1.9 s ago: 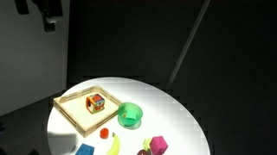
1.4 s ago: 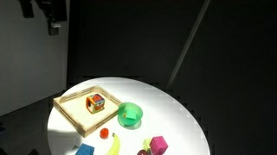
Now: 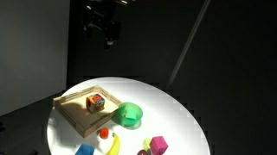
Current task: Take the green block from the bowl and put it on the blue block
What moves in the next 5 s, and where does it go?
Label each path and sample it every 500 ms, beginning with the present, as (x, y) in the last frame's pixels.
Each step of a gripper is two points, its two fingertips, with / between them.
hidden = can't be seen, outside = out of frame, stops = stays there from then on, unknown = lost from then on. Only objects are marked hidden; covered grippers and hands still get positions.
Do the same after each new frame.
gripper: (105, 50)/(88, 39) (116, 57)/(100, 47) (123, 68)/(108, 58) (127, 78)/(111, 68) (129, 84)/(111, 75) (130, 84)/(112, 75) (130, 85)/(112, 77) (133, 94)/(115, 87) (135, 104)/(118, 98) (137, 106)/(121, 101) (140, 105)/(124, 101)

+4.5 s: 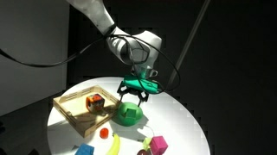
gripper: (137, 106)/(121, 101) (139, 105)/(124, 101) (142, 108)/(127, 103) (142, 110)/(127, 105) (141, 111)/(126, 106) (140, 113)/(125, 108) (139, 113)/(125, 109) (139, 114)/(124, 109) (135, 115)/(126, 112) (135, 115)/(127, 112) (136, 110)/(127, 107)

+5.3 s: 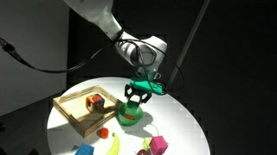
green block: (132, 108) (136, 105) (139, 103) (131, 105) (123, 107) (112, 112) (105, 120) (99, 129) (93, 137) (91, 140) (89, 141)
gripper: (137, 107)/(128, 104) (141, 102)/(132, 99) (145, 101)/(135, 98) (142, 102)/(132, 98) (131, 106)/(121, 101) (117, 111)/(107, 105) (111, 120)/(102, 112) (105, 129)/(95, 121) (99, 137)/(89, 129) (98, 140)/(87, 132) (97, 140)/(86, 131)

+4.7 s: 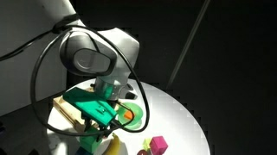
green block: (90, 140) (88, 141) (86, 142) (84, 143) (83, 144) (84, 145) stops
gripper: (97, 140)/(87, 131) (95, 141)/(85, 132) (92, 142)/(81, 134) (89, 144)/(79, 136) (89, 144)/(79, 136) (90, 145)/(80, 137) (91, 146)/(81, 138) (95, 147)/(78, 133) (97, 141)/(78, 128) (99, 132)/(80, 119) (98, 129)/(79, 116)

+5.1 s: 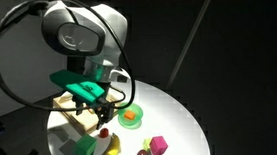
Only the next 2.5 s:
gripper: (97, 128)/(79, 115) (88, 125)/(70, 111) (78, 116)/(59, 104) (74, 103)/(54, 92) (67, 95)/(46, 84) (57, 93)/(36, 81)

